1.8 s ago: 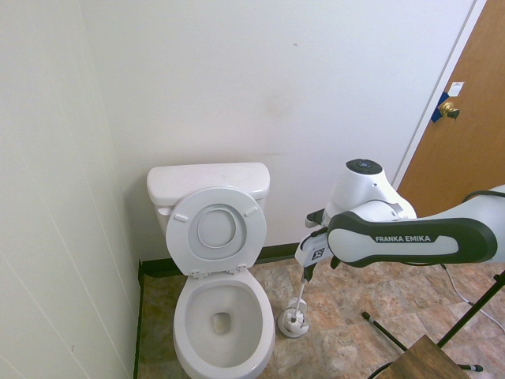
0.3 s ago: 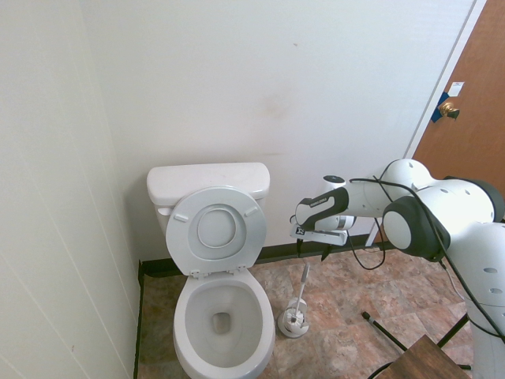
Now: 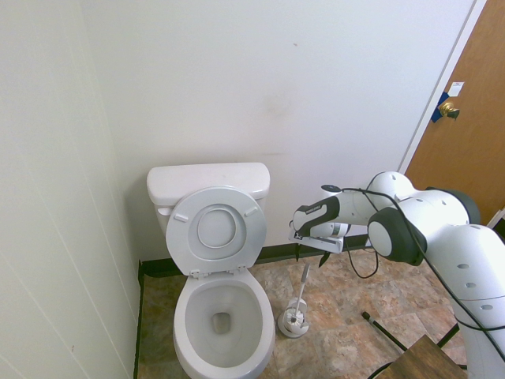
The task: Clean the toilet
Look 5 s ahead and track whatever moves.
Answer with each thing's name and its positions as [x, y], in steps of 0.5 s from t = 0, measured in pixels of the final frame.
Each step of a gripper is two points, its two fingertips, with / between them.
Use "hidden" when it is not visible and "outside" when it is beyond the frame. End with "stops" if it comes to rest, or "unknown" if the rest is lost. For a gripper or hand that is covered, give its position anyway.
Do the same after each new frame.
white toilet brush: [299, 298] [299, 298] [299, 298] [299, 298] [299, 298] [299, 298] [300, 299] [300, 300] [303, 301] [313, 298] [328, 283]
robot gripper: [297, 262]/[319, 268] [293, 265]/[312, 273] [293, 268]/[312, 277] [292, 269]/[311, 278] [293, 271]/[311, 279] [298, 274]/[309, 279] [300, 277]/[309, 281] [303, 281]/[309, 283] [307, 283]/[312, 285] [318, 280]/[323, 281] [333, 263]/[339, 266]

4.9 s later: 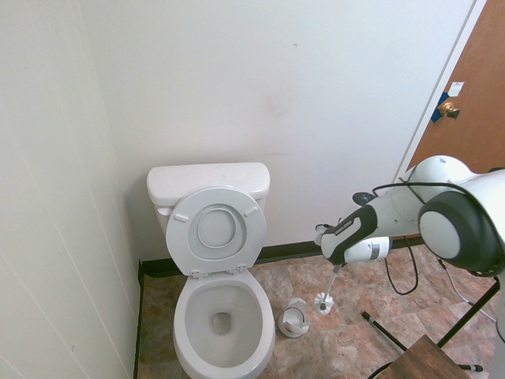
white toilet brush: [330, 285] [315, 270] [289, 273] [261, 277] [236, 285] [216, 292] [213, 294] [209, 290] [203, 293] [197, 299] [198, 309]
robot gripper: [335, 265]/[341, 268] [321, 250]/[328, 251] [292, 255]/[299, 257] [263, 262]/[270, 263] [235, 270]/[241, 271] [212, 277]/[218, 278] [208, 278]/[214, 280] [202, 276]/[208, 276] [194, 278]/[200, 279] [186, 287]/[192, 288] [187, 300]/[193, 301]

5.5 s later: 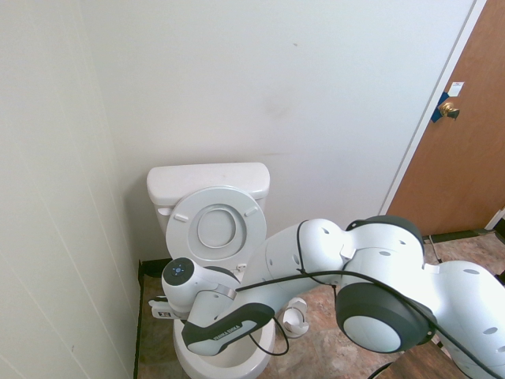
white toilet brush: [205, 321] [232, 315] [227, 302] [209, 299] [206, 297] [227, 286] [288, 272] [311, 275] [307, 280] [304, 287] [305, 294]
robot gripper: [195, 314]/[201, 315] [228, 306]/[234, 307] [222, 290]/[229, 292] [201, 287]/[208, 289] [198, 285]/[204, 286] [222, 275]/[229, 276] [289, 261]/[296, 263] [315, 263]/[322, 265] [310, 267]/[316, 269] [306, 272]/[312, 274] [306, 278]/[312, 280]

